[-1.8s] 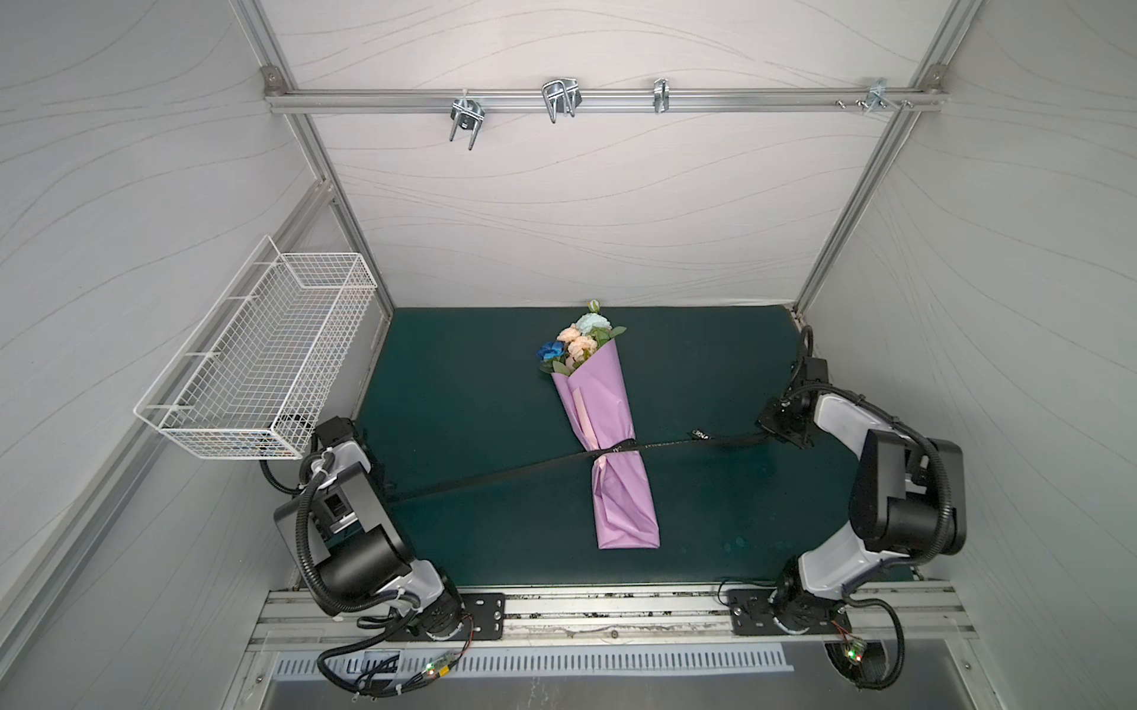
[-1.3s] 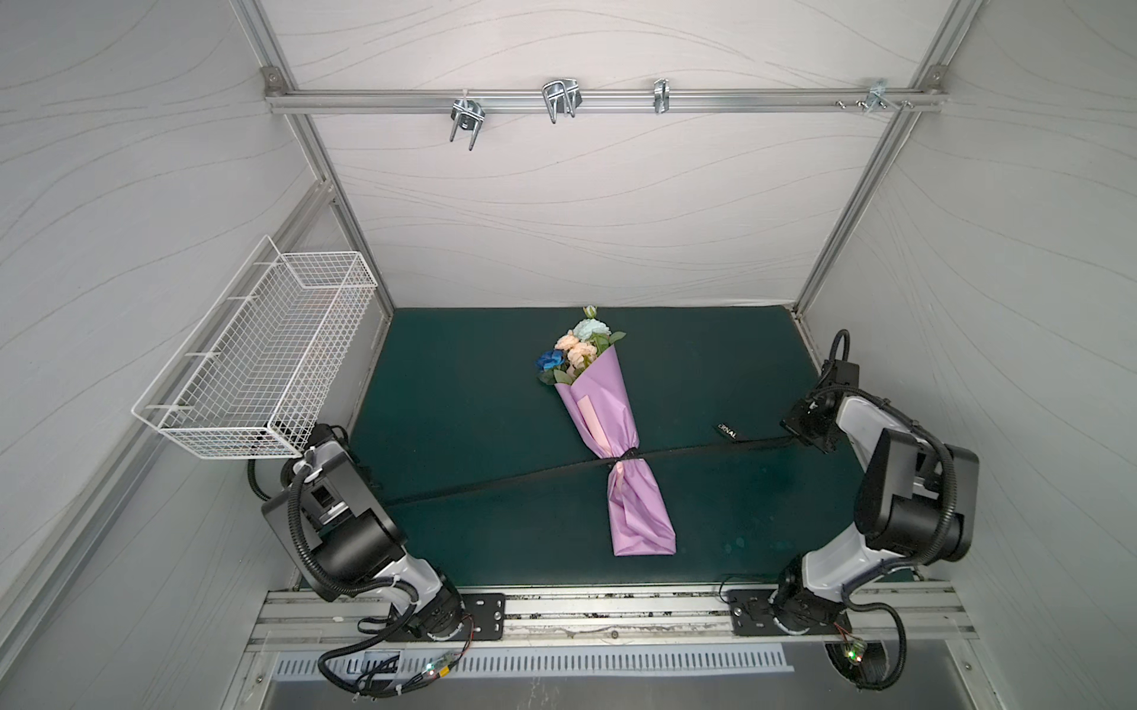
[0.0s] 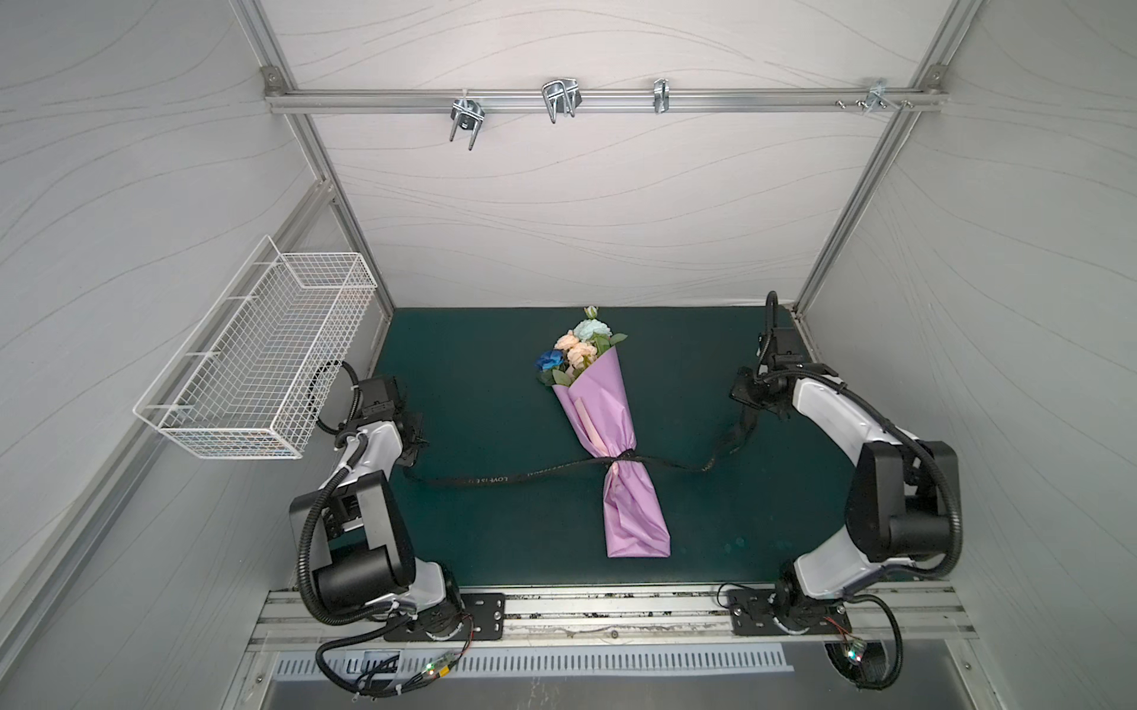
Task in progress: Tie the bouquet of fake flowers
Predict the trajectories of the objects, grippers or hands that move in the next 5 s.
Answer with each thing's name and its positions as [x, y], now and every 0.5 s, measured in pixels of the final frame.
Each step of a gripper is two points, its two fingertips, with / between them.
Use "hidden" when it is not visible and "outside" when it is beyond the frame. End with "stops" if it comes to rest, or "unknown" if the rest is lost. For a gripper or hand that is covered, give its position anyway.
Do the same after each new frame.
black ribbon: [593, 460] [584, 461] [579, 461] [580, 457] [582, 453] [598, 454] [609, 454] [591, 440] [564, 426] [574, 434] [597, 447]
robot's left gripper: [410, 441]/[411, 440] [484, 473]/[500, 439] [524, 491]/[541, 458] [526, 453]/[535, 434] [530, 425]/[531, 425] [554, 394]/[554, 393] [570, 393]/[571, 393] [616, 435]/[616, 435] [623, 451]/[624, 451] [619, 449]/[620, 449] [604, 421]/[604, 421]
robot's right gripper: [742, 394]/[742, 394] [748, 401]/[748, 401] [746, 403]/[746, 404] [749, 399]/[750, 399] [749, 395]/[750, 395] [722, 349]/[723, 349] [684, 333]/[685, 333] [575, 329]/[575, 329] [498, 384]/[499, 384] [541, 397]/[556, 389] [663, 405]/[687, 401]

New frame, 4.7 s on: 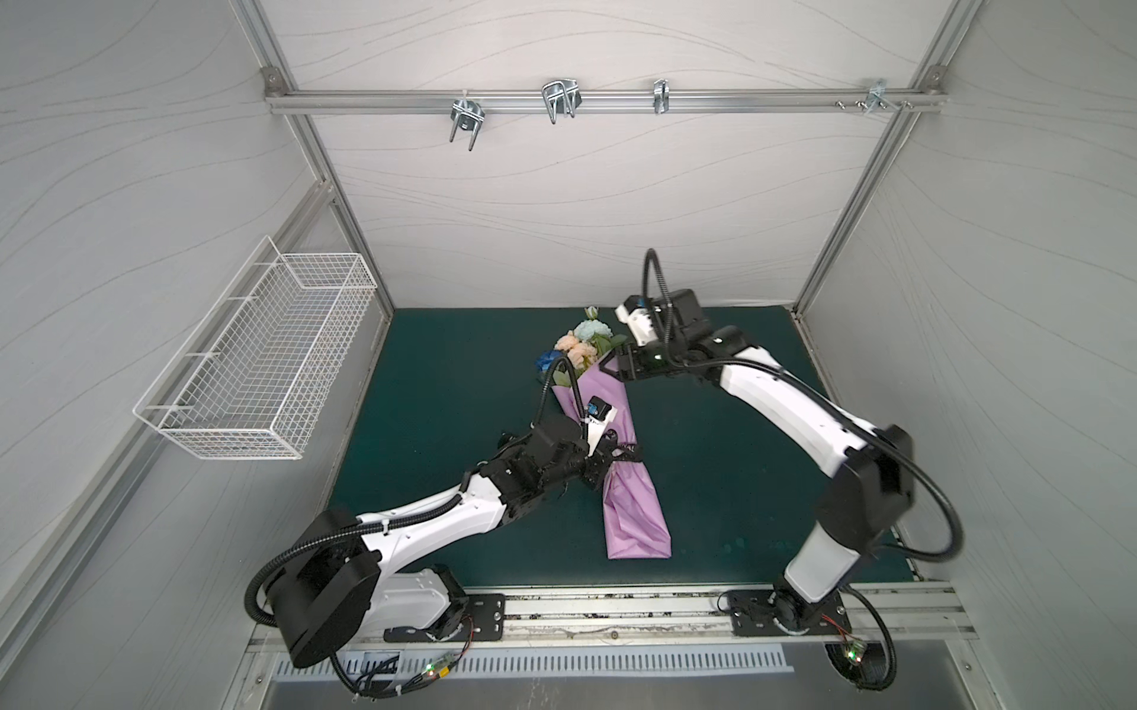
black ribbon: [579, 438] [609, 453] [579, 447] [577, 444] [578, 443] [579, 442] [584, 447] [595, 455] stops
robot's left gripper: [615, 443]/[615, 444] [602, 410]/[602, 410] [584, 390]/[584, 390] [586, 388]/[587, 388] [585, 391]/[585, 391] [583, 396]/[584, 396] [580, 393]/[581, 393] stops
robot's right gripper: [600, 368]/[620, 364] [655, 434]/[678, 426] [552, 501]/[567, 479] [525, 481]/[537, 459] [514, 478]/[524, 455] [517, 471]/[517, 470] [550, 466]/[551, 465] [656, 451]/[657, 450] [706, 466]/[722, 467] [592, 492]/[602, 482] [570, 516]/[577, 499]

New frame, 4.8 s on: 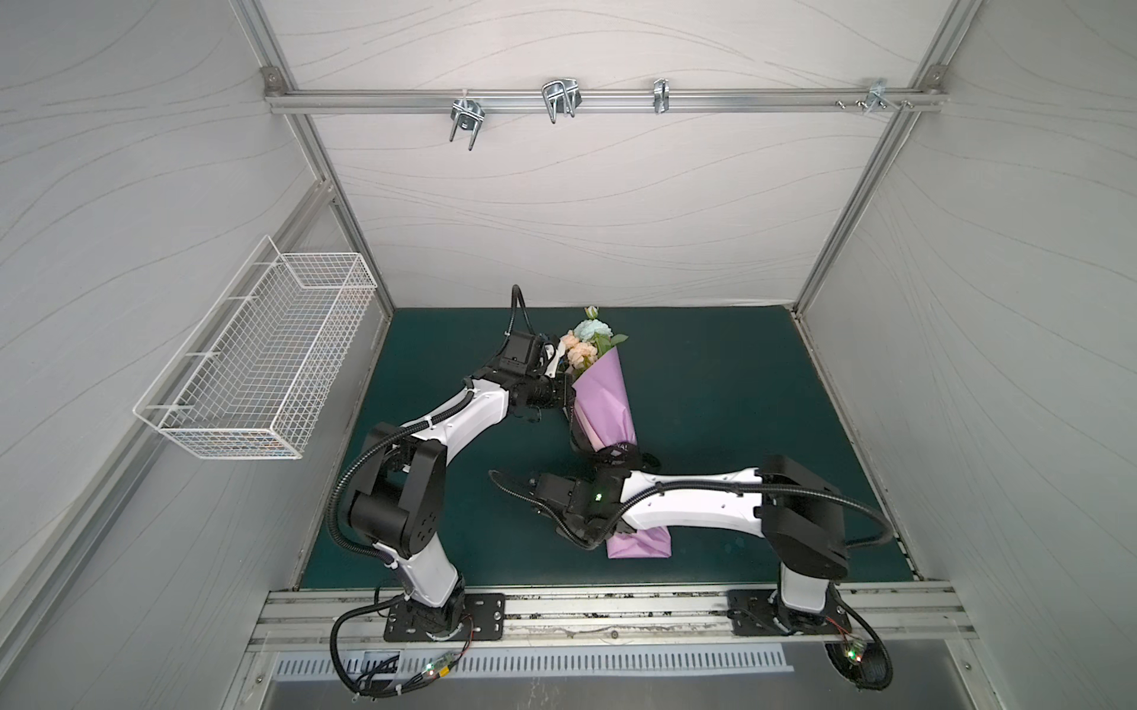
robot's right gripper: [573, 518]/[580, 503] [579, 508]/[589, 481] [589, 500]/[594, 484] [585, 482]/[585, 482] [586, 504]/[590, 490] [592, 504]/[593, 479] [588, 487]/[588, 486] [583, 472]/[583, 471] [580, 487]/[580, 486] [582, 482]/[582, 481] [670, 442]/[671, 442]

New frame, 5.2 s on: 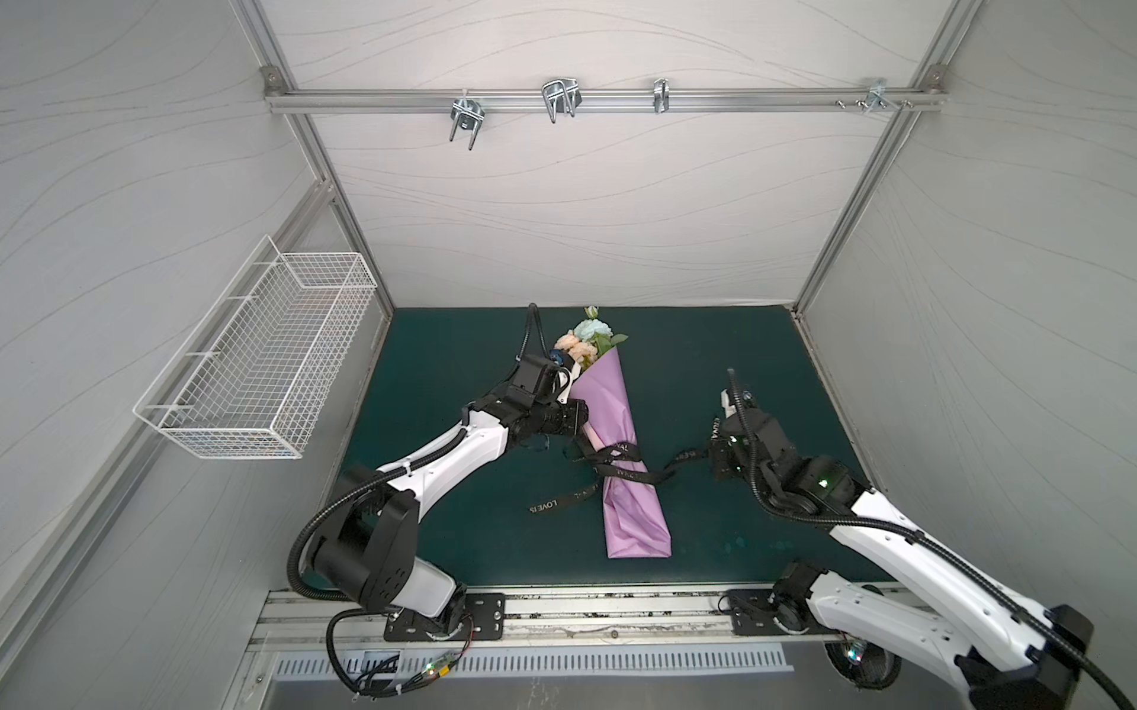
black ribbon: [620, 467] [636, 474] [638, 472] [641, 473] stops
robot's left gripper: [587, 418]/[587, 418] [586, 473]/[586, 473] [582, 510]/[583, 510] [569, 530]/[569, 530] [559, 523]/[577, 527] [557, 475]/[577, 482] [509, 510]/[526, 508] [510, 525]/[530, 519] [491, 522]/[508, 509] [493, 520]/[510, 507] [539, 521]/[545, 517]
robot's right gripper: [720, 439]/[721, 439] [782, 447]/[783, 447] [791, 449]/[791, 450] [806, 444]/[807, 444] [766, 450]/[786, 459] [672, 463]/[687, 459] [618, 475]/[632, 464] [556, 520]/[572, 497] [535, 531]/[552, 505] [550, 515]/[551, 514] [578, 508]/[579, 508]

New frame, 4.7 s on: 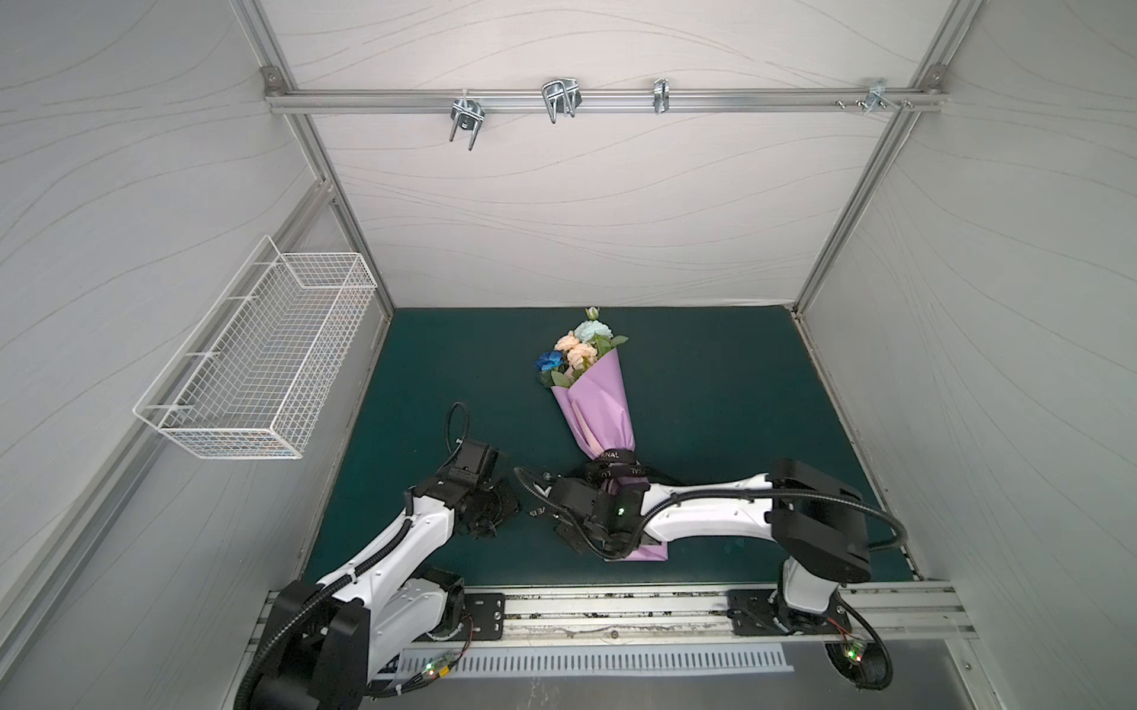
robot's left gripper: [507, 517]/[521, 506] [545, 524]/[549, 521] [550, 487]/[551, 486] [528, 473]/[529, 472] [551, 431]/[557, 430] [612, 424]/[617, 429] [606, 442]/[613, 453] [605, 452]/[611, 463] stops
robot's right gripper: [566, 514]/[566, 514] [583, 506]/[583, 505] [585, 503]/[586, 503] [573, 528]/[582, 517] [627, 470]/[639, 461] [668, 470]/[687, 464] [653, 478]/[671, 471] [645, 475]/[665, 466] [641, 478]/[655, 471] [645, 472]/[646, 472] [630, 478]/[630, 478]

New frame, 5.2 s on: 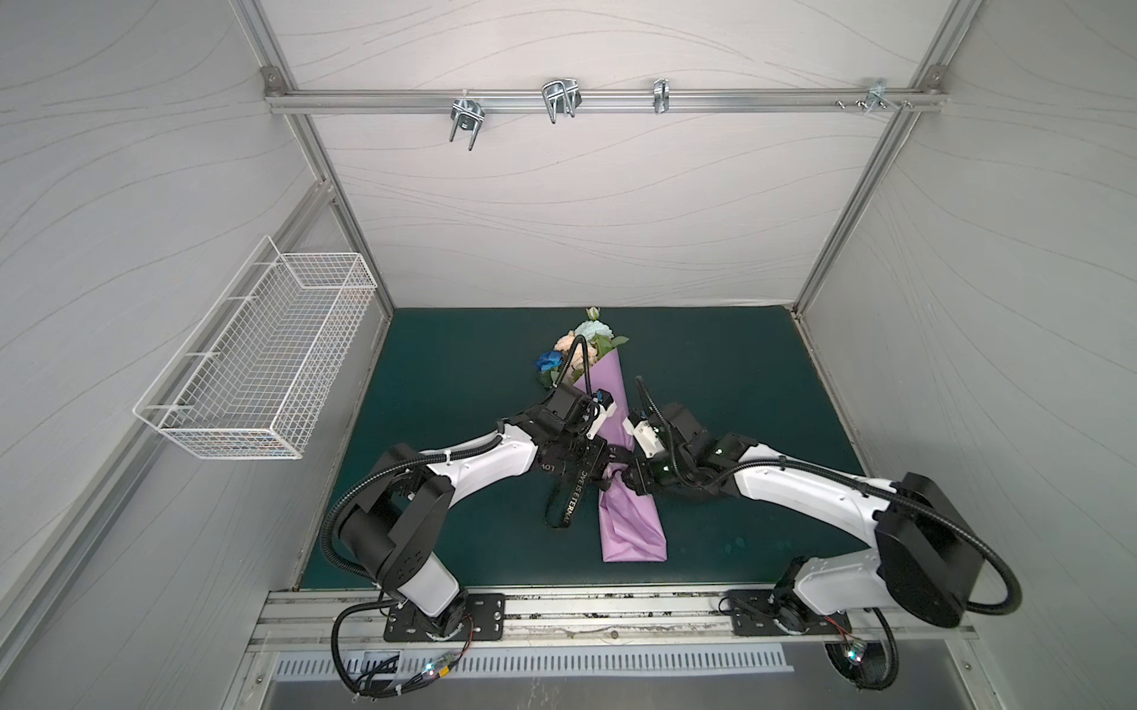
robot's right gripper: [623, 478]/[623, 478] [625, 482]/[625, 482] [628, 482]/[629, 482] [628, 482]/[629, 482] [624, 479]/[625, 479] [625, 469]/[626, 469] [625, 460]/[626, 460] [618, 456]/[618, 456] [619, 455]/[620, 456] [611, 446]/[611, 446] [606, 443]/[607, 443]

